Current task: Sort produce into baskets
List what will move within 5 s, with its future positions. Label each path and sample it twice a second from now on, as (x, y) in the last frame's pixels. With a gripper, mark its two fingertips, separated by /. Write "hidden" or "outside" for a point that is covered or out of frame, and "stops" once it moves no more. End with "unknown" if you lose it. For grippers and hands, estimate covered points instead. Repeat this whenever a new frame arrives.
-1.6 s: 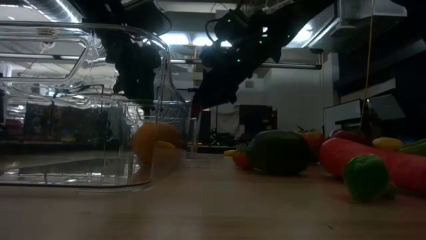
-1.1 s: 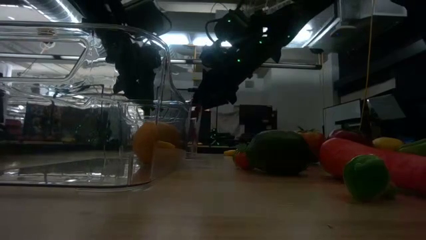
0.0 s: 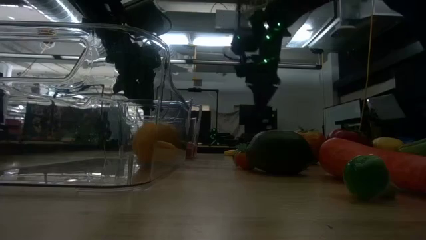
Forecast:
yellow lemon: hidden hidden hidden hidden hidden hidden (220, 99) (184, 54) (161, 67) (157, 97) (157, 96)
robot's right gripper: (258, 112)/(264, 110) (279, 125)/(287, 123) (290, 143)/(299, 141) (295, 152)/(303, 149) (290, 152)/(297, 150) (262, 136)/(269, 142) (210, 89)/(211, 103) (179, 29)/(171, 48) (155, 57)/(154, 70) (152, 97)/(153, 104) (150, 96)/(152, 103)

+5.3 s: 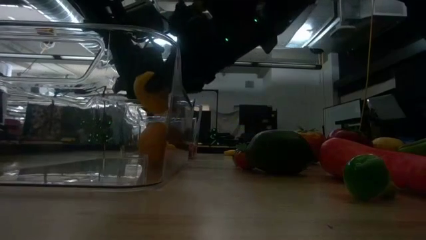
yellow lemon: (154, 93) (156, 95) (156, 94) (156, 94) (156, 95) (101, 142) stops
robot's right gripper: (148, 91)/(151, 98) (147, 91)/(154, 99) (147, 91)/(154, 98) (147, 90)/(154, 98) (148, 86)/(154, 100) (149, 76)/(153, 101) (210, 56)/(204, 80) (291, 53)/(277, 67) (328, 91)/(319, 94) (347, 121)/(338, 123) (354, 135)/(342, 137)

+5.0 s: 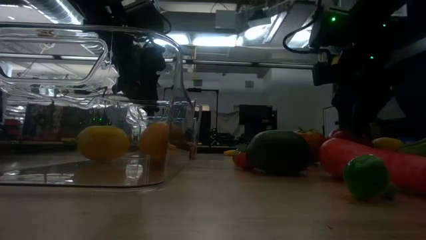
yellow lemon: (103, 143) (103, 143) (103, 143) (103, 143) (103, 143) (103, 143) (103, 143) (103, 143) (103, 143) (105, 143) (112, 143)
dark red apple: (350, 144) (350, 144) (345, 143) (320, 113) (289, 78) (247, 47) (206, 47) (178, 73) (165, 81) (154, 90) (151, 98)
clear plastic bin: (91, 106) (91, 106) (91, 106) (91, 106) (91, 106) (91, 106) (91, 106) (91, 106) (91, 106) (96, 107) (118, 108)
orange: (158, 143) (158, 143) (158, 143) (158, 143) (158, 143) (158, 143) (158, 143) (158, 143) (158, 143) (161, 142) (173, 143)
robot's left gripper: (154, 113)/(161, 111) (154, 113)/(161, 111) (154, 113)/(161, 111) (154, 113)/(161, 111) (172, 91)/(178, 88) (176, 41)/(180, 34) (120, 32)/(121, 20) (95, 60)/(97, 51) (117, 77)/(123, 64) (128, 88)/(134, 75) (130, 86)/(137, 73)
robot's right gripper: (354, 135)/(342, 137) (354, 148)/(344, 148) (349, 148)/(341, 149) (341, 128)/(333, 137) (288, 67)/(285, 87) (248, 34)/(246, 61) (198, 32)/(202, 58) (163, 61)/(173, 84) (160, 71)/(172, 93) (148, 81)/(162, 103) (143, 90)/(159, 109)

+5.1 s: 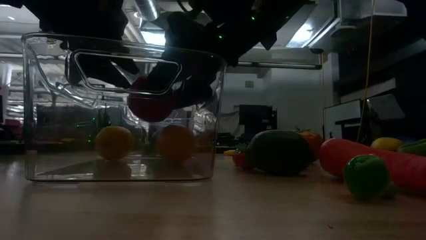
dark red apple: (151, 99) (151, 99) (151, 110) (151, 124) (150, 138) stops
robot's left gripper: (130, 86)/(136, 73) (130, 86)/(136, 73) (130, 86)/(136, 73) (130, 86)/(136, 73) (129, 85)/(135, 72) (86, 76)/(93, 59) outside/(15, 81) outside outside outside outside
robot's right gripper: (144, 91)/(160, 109) (144, 91)/(160, 109) (142, 91)/(164, 111) (142, 90)/(164, 111) (158, 49)/(173, 73) (228, 42)/(227, 56) (283, 73)/(276, 76) (316, 100)/(306, 99) (323, 116)/(314, 114) (319, 116)/(311, 114) (320, 116)/(311, 115)

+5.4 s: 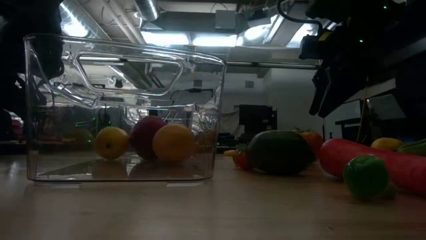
small beige vegetable: hidden hidden hidden hidden (142, 100) (142, 105) (142, 111) hidden hidden hidden hidden
robot's left gripper: outside outside (57, 68)/(63, 62) (144, 71)/(149, 68) (146, 93)/(151, 92) (145, 108)/(149, 108) (145, 111)/(149, 111) (142, 112)/(152, 112) stops
robot's right gripper: (319, 116)/(311, 115) (319, 116)/(310, 114) (313, 112)/(306, 112) (312, 112)/(305, 112) (312, 112)/(305, 112) (312, 112)/(305, 112) (312, 112)/(305, 112) (296, 101)/(292, 104) (252, 84)/(260, 93) (236, 119)/(248, 125) (229, 139)/(243, 143)

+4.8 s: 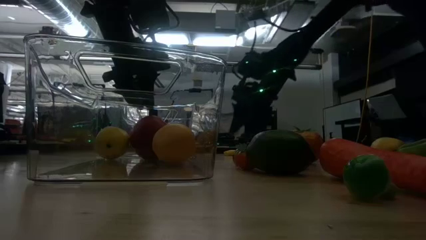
yellow baby corn: (236, 153) (236, 153) (236, 153) (236, 153) (236, 153) (219, 134) (202, 114) (186, 94) hidden hidden hidden
robot's right gripper: (230, 133)/(244, 137) (232, 150)/(246, 153) (236, 155)/(245, 156) (237, 155)/(241, 156) (237, 154)/(240, 155) (231, 134)/(233, 135) (209, 105)/(211, 107) (190, 96)/(191, 97) (188, 95)/(190, 96) (187, 107)/(188, 108) (187, 113)/(189, 115)

